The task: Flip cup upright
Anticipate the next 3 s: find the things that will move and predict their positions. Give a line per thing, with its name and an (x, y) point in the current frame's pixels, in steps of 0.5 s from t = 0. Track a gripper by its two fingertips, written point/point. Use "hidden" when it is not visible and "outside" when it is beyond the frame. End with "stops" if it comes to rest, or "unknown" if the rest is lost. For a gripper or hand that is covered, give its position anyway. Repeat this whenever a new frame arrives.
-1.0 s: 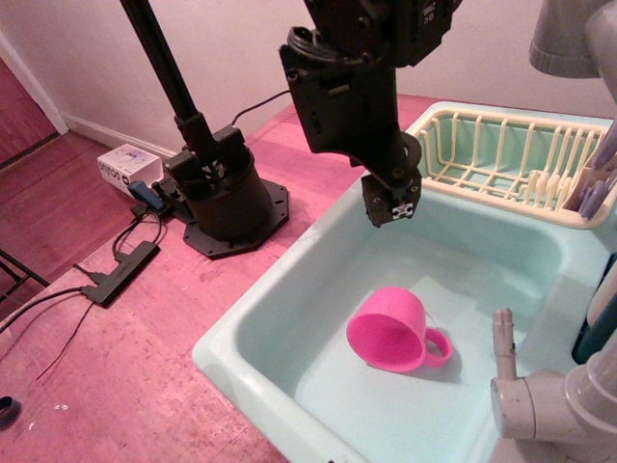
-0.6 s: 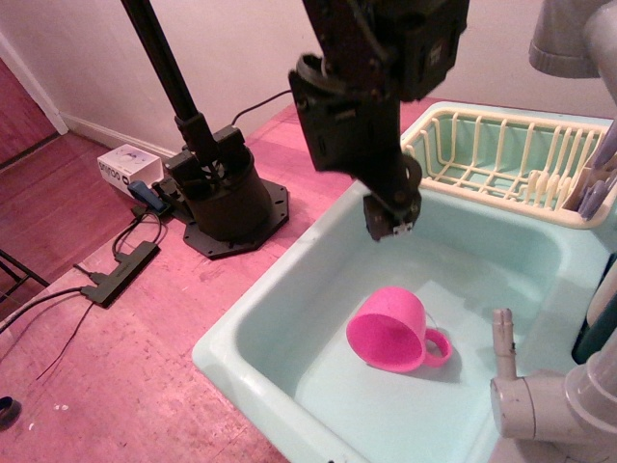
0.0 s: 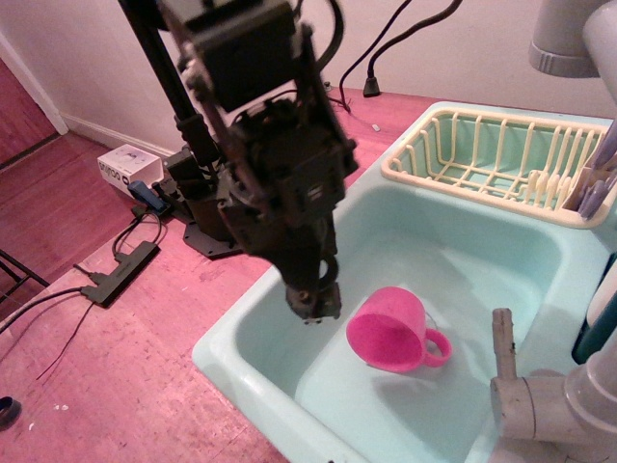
pink plastic cup: (392, 331) (392, 331) (392, 331) (392, 331) (392, 326) (392, 317) (405, 325)
black robot gripper: (303, 316)/(298, 305) (322, 328)/(317, 316) (342, 340)/(336, 328) (339, 345)/(334, 334) (346, 321)/(347, 311) (369, 293)/(359, 278) (422, 292)/(382, 252)

